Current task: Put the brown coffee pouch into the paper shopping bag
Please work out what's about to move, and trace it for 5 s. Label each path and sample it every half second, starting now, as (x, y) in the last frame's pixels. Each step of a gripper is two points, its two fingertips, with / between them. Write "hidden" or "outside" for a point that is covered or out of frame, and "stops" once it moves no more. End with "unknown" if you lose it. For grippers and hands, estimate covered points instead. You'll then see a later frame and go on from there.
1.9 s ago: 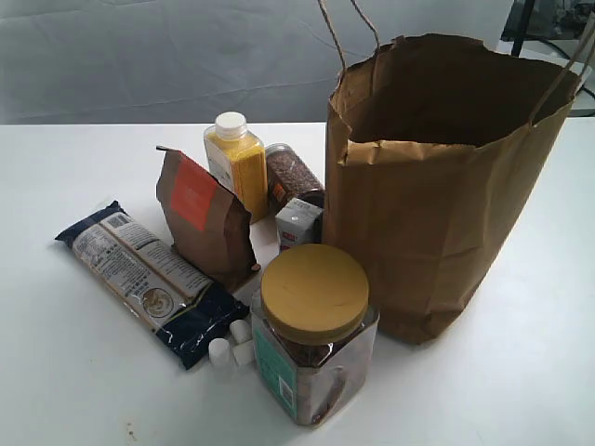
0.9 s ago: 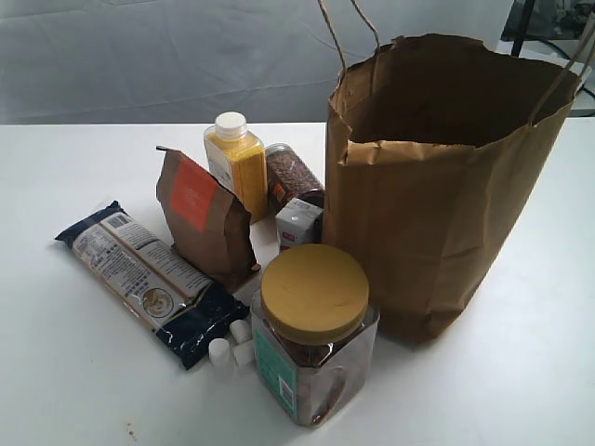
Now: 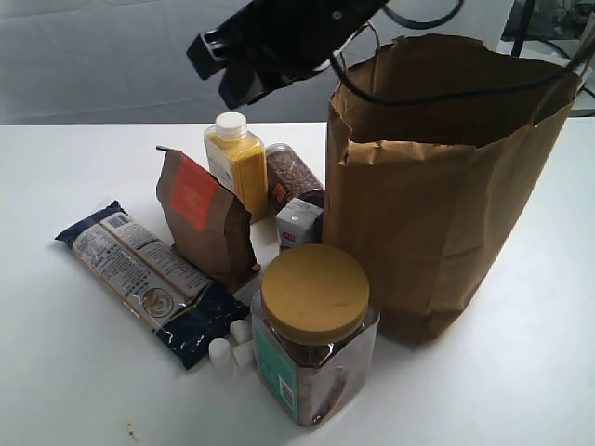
brown coffee pouch with orange label: (205, 218) (203, 213) (201, 208) (189, 177) (160, 82) (251, 0) hidden (453, 23) (437, 98) hidden hidden
black robot gripper: (198, 69)/(232, 101) (183, 115)/(221, 136) (169, 161)/(211, 172) (147, 172)/(193, 176) (118, 40)/(167, 63) outside outside outside (386, 65)/(439, 82) (401, 18)/(447, 42) (481, 21)/(503, 42)

